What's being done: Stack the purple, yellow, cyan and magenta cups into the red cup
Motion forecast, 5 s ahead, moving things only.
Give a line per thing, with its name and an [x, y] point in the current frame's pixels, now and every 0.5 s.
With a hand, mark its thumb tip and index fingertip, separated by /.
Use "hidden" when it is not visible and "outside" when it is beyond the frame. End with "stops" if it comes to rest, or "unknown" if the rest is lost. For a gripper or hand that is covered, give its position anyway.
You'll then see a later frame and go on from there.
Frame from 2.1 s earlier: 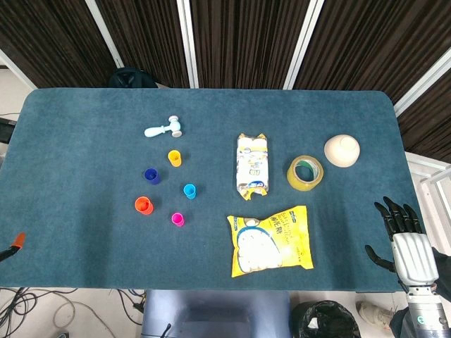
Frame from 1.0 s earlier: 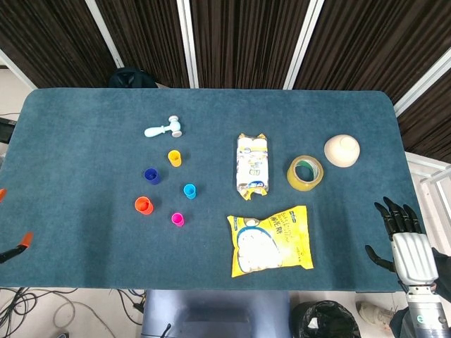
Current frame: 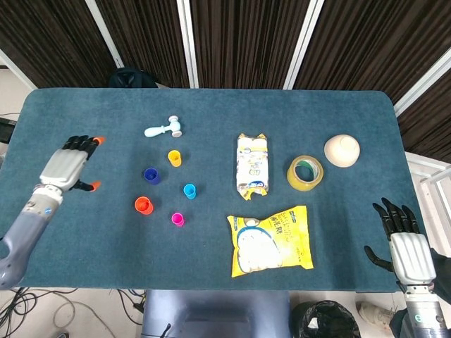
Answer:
purple cup: [151, 176] [151, 176] [151, 176] [151, 176] [151, 176] [152, 176] [154, 175] [154, 177] [140, 180] [121, 193] [128, 199]
left robot hand: [99, 183]/[104, 139] [127, 184]/[134, 145] [141, 187]/[149, 156] [146, 184]/[153, 161] [147, 184]/[152, 165] [146, 182]/[151, 165] [150, 181]/[155, 165] [148, 182]/[154, 166] [133, 185]/[140, 168] [114, 198]/[120, 181] [121, 204]/[127, 188]
right robot hand: [366, 247]/[373, 204] [367, 246]/[376, 203] [368, 245]/[377, 203] [369, 245]/[379, 203] [370, 245]/[380, 203] [371, 244]/[381, 202] [371, 244]/[381, 202] [371, 244]/[382, 202] [371, 244]/[381, 202] [370, 244]/[381, 202] [373, 243]/[384, 201]

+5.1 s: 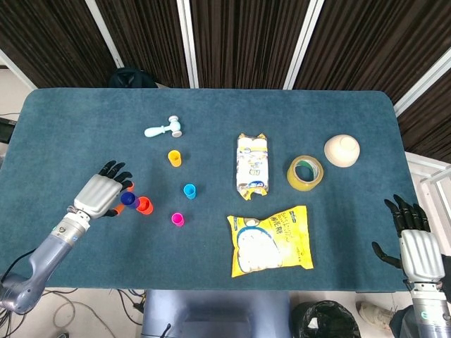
purple cup: [130, 200] [138, 199] [142, 202] stops
yellow cup: [175, 158] [175, 158] [175, 158] [175, 158] [175, 158] [175, 158] [175, 158] [175, 158] [175, 158] [176, 156] [164, 164]
left robot hand: [123, 205]/[130, 189] [131, 204]/[139, 188] [134, 207]/[144, 188] [134, 204]/[149, 171] [146, 183]/[158, 146] [160, 165]/[169, 132] [165, 165]/[172, 138] [172, 167]/[180, 147] [175, 165]/[181, 150] [176, 163]/[182, 149] [162, 171]/[170, 155]
right robot hand: [373, 243]/[385, 201] [375, 242]/[388, 199] [376, 242]/[389, 199] [376, 242]/[390, 199] [377, 242]/[391, 199] [380, 240]/[394, 198] [385, 238]/[399, 197] stops

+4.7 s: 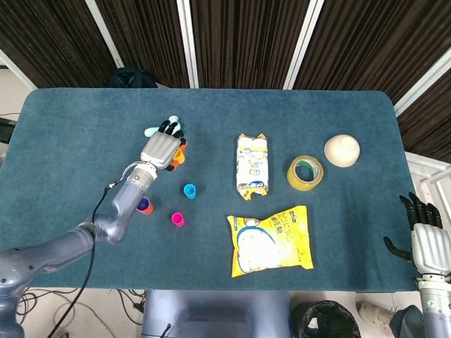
yellow cup: [178, 156] [154, 170] [127, 188] [135, 194] [139, 198] [141, 200] [143, 204] [143, 204] hidden hidden hidden
left robot hand: [177, 163]/[183, 148] [152, 176]/[161, 161] [125, 195]/[134, 180] [132, 201]/[141, 186] [136, 204]/[144, 190] [138, 207]/[148, 191] [138, 209]/[153, 186] [159, 196]/[173, 170] [183, 195]/[198, 169] [186, 196]/[197, 178] [186, 194]/[195, 181]

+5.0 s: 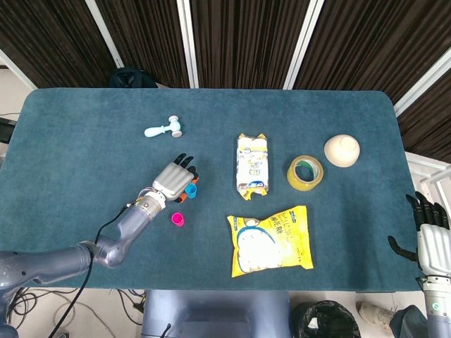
cyan cup: [190, 191] [188, 186] [153, 185] [136, 200] [138, 203] [141, 202] [142, 204] hidden hidden [142, 204] [142, 204]
left robot hand: [186, 194]/[195, 181] [182, 190]/[192, 176] [148, 191]/[157, 175] [130, 206]/[138, 190] [132, 208]/[141, 193] [136, 208]/[144, 192] [135, 210]/[149, 186] [151, 215]/[168, 186] [165, 225]/[183, 199] [169, 227]/[185, 208] [172, 226]/[183, 213]

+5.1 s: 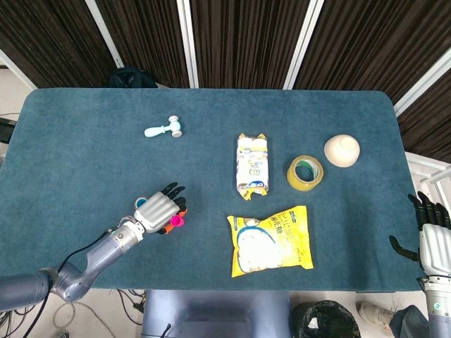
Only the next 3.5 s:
magenta cup: [177, 220] [171, 212] [145, 202] [134, 202] [140, 203] stops
left robot hand: [172, 225]/[183, 213] [165, 218]/[175, 205] [139, 209]/[148, 194] [129, 209]/[136, 194] [133, 209]/[144, 190] [126, 210]/[141, 177] [93, 208]/[94, 167] [48, 226]/[37, 182]
right robot hand: [390, 237]/[409, 195] [390, 237]/[408, 195] [389, 237]/[406, 196] [387, 238]/[404, 196] [387, 238]/[403, 196] [386, 238]/[402, 197] [384, 240]/[398, 197] [383, 242]/[393, 199]

